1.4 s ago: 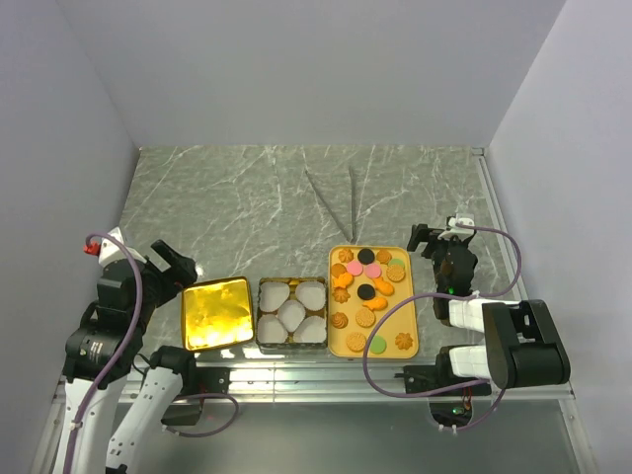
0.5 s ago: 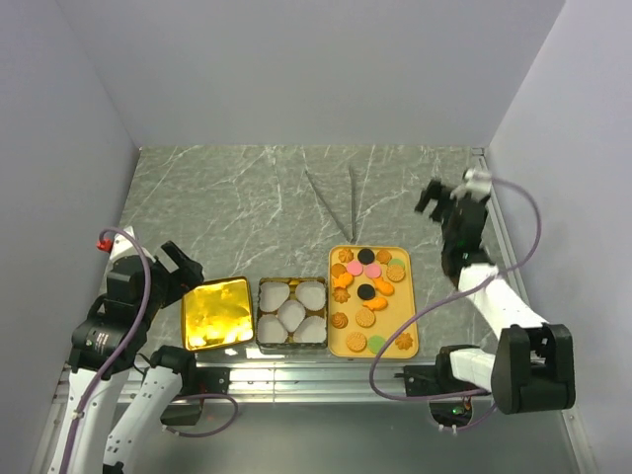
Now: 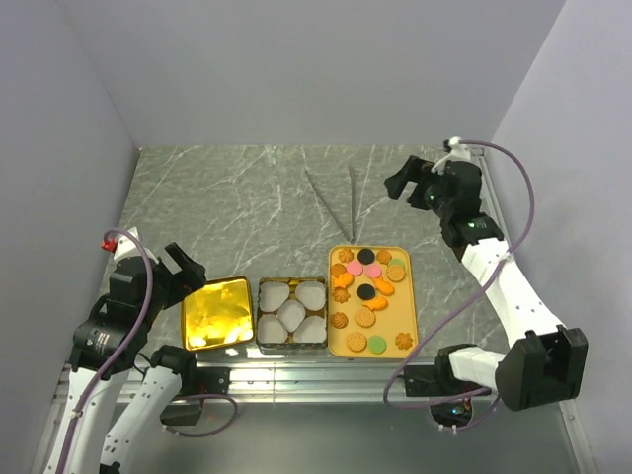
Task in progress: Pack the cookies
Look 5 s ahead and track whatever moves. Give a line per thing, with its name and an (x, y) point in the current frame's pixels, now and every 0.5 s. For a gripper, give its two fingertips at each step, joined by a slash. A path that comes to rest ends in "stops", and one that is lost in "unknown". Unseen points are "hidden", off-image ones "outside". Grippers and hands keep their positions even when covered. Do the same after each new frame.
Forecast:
metal tongs: (340, 202) (340, 202) (340, 202) (340, 202) (340, 202) (340, 202) (341, 203) (345, 205) (358, 187) (368, 227) (380, 272)
robot's left gripper: (169, 285)/(202, 267) (168, 285)/(201, 268) (168, 286)/(201, 268) (168, 286)/(201, 268) (169, 286)/(202, 268) (167, 286)/(200, 267) (166, 286)/(198, 266) (165, 286)/(198, 266) (168, 286)/(200, 267) (168, 286)/(200, 267) (180, 277)/(212, 260)
robot's right gripper: (387, 180)/(415, 188) (334, 174)/(365, 175) (330, 227)/(361, 222) (334, 246)/(363, 239) (332, 229)/(360, 224) (331, 220)/(359, 216) (331, 219)/(354, 216) (341, 220)/(354, 219) (359, 196)/(374, 195) (364, 240)/(380, 238) (381, 289)/(396, 288)

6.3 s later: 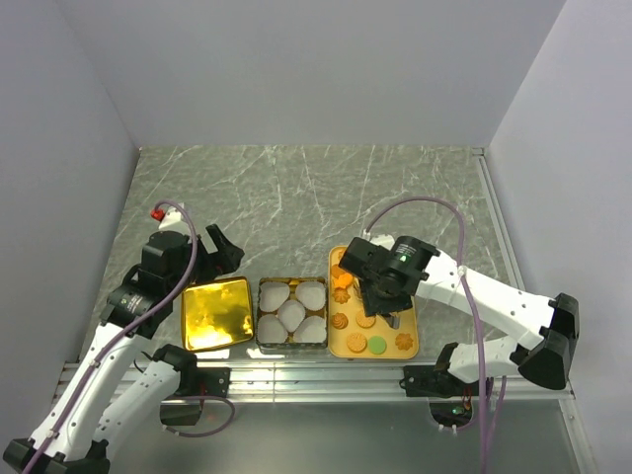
metal tongs: (375, 301) (372, 290) (366, 274) (343, 277) (320, 282) (303, 296) (297, 301) (296, 295) (295, 289) (319, 277) (378, 262)
black round cookie: hidden hidden hidden hidden (292, 268) (284, 285) (279, 290) (275, 294) (272, 298) stops
robot's right gripper: (375, 313)/(394, 309) (377, 315)/(392, 311) (367, 280)/(381, 277) (353, 260)/(366, 258) (320, 295)/(332, 291) (308, 307)/(319, 301) (300, 309)/(311, 303) (290, 306)/(308, 297) (288, 297)/(306, 288) (320, 282)/(339, 275) (380, 272)/(399, 270)

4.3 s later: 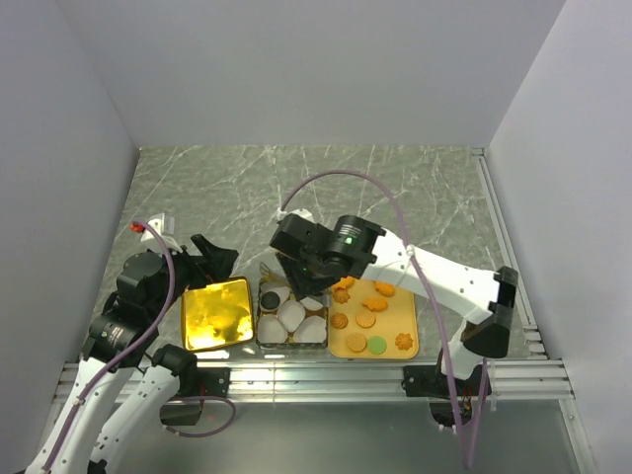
metal tongs: (294, 284) (364, 264) (394, 267) (400, 269) (398, 278) (398, 282) (387, 249) (359, 260) (335, 279) (329, 286) (329, 290)
round golden biscuit: hidden (395, 273) hidden hidden hidden hidden (377, 234) (343, 250) (318, 268) (313, 276) (313, 280)
robot's right gripper: (298, 292)/(316, 284) (363, 270)/(382, 267) (396, 282)/(415, 280) (400, 282)/(420, 282) (398, 291)/(416, 290) (399, 295)/(413, 294) (387, 259)/(400, 259) (361, 260)/(375, 259) (335, 287)/(348, 284) (330, 296)/(343, 292) (330, 299)/(344, 294)

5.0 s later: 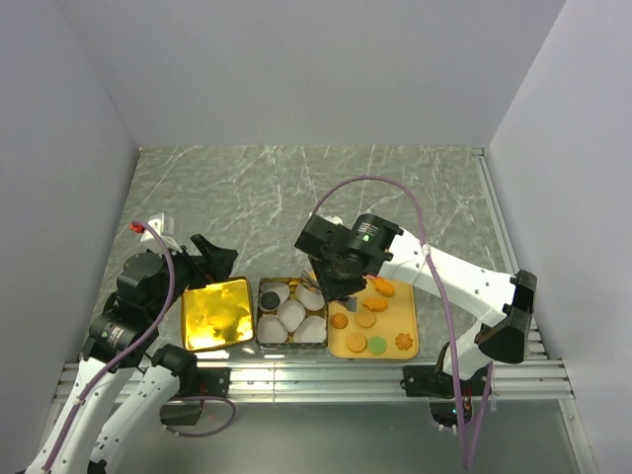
metal tongs: (329, 290) (329, 292) (341, 284) (360, 280) (356, 288) (355, 291) (357, 284) (359, 267) (362, 250) (345, 272) (323, 294)
round golden biscuit: (313, 279) (313, 296) stops
orange fish-shaped cookie: hidden hidden hidden (344, 280) (344, 280) (344, 280) (345, 274) (347, 258) (349, 242) (319, 263) (294, 285)
robot's right gripper: (329, 299)/(344, 294) (329, 302)/(347, 296) (333, 291)/(352, 285) (361, 290)/(381, 286) (354, 297)/(373, 292) (353, 300)/(373, 295) (355, 302)/(371, 297) (366, 277)/(381, 274) (363, 257)/(379, 255) (347, 281)/(362, 277) (323, 305)/(336, 299)

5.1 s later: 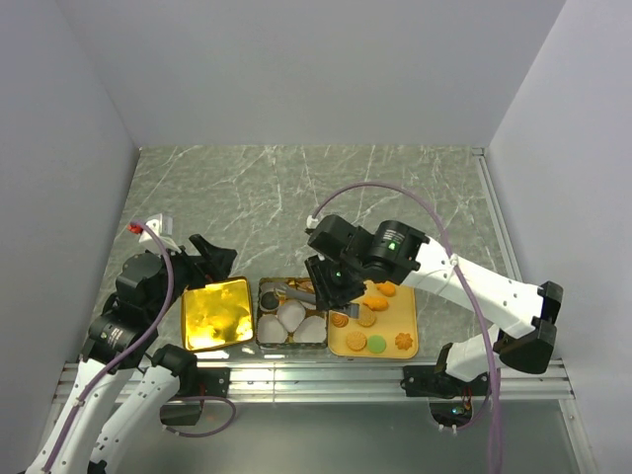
metal tongs: (317, 299) (315, 312) (314, 313) (320, 307) (340, 289) (392, 284) (397, 294) (396, 298) (395, 299) (389, 276) (359, 286)
orange fish-shaped cookie: (288, 291) (287, 306) (285, 310) stops
orange fish-shaped cookie: (383, 286) (383, 286) hidden hidden (383, 286) (383, 286) (383, 286) (383, 286) (384, 286) (375, 264) (339, 275)
robot's right gripper: (320, 309)/(333, 303) (319, 321)/(332, 315) (316, 320)/(332, 313) (319, 318)/(337, 311) (342, 296)/(361, 291) (395, 296)/(416, 295) (398, 305)/(420, 304) (394, 307)/(411, 306) (395, 307)/(409, 306) (388, 284)/(401, 284) (362, 291)/(375, 288)

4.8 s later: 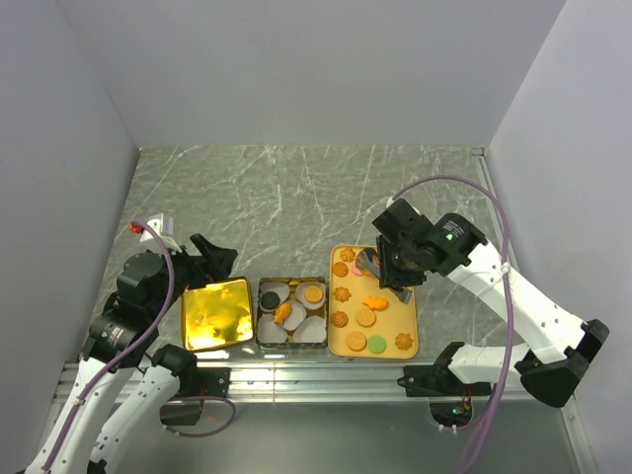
metal tongs: (384, 276) (333, 297) (296, 325) (292, 330) (291, 332) (309, 307) (349, 294) (368, 306) (385, 318) (384, 320) (379, 312)
orange fish-shaped cookie: (369, 263) (307, 288) (269, 319) (268, 331) (267, 337) stops
robot's right gripper: (383, 285)/(396, 284) (334, 307)/(346, 302) (299, 332)/(311, 326) (293, 339)/(307, 331) (293, 341)/(311, 331) (304, 319)/(323, 311) (365, 299)/(385, 297) (382, 320)/(406, 319) (382, 326)/(406, 325) (382, 328)/(403, 326) (381, 324)/(398, 322)

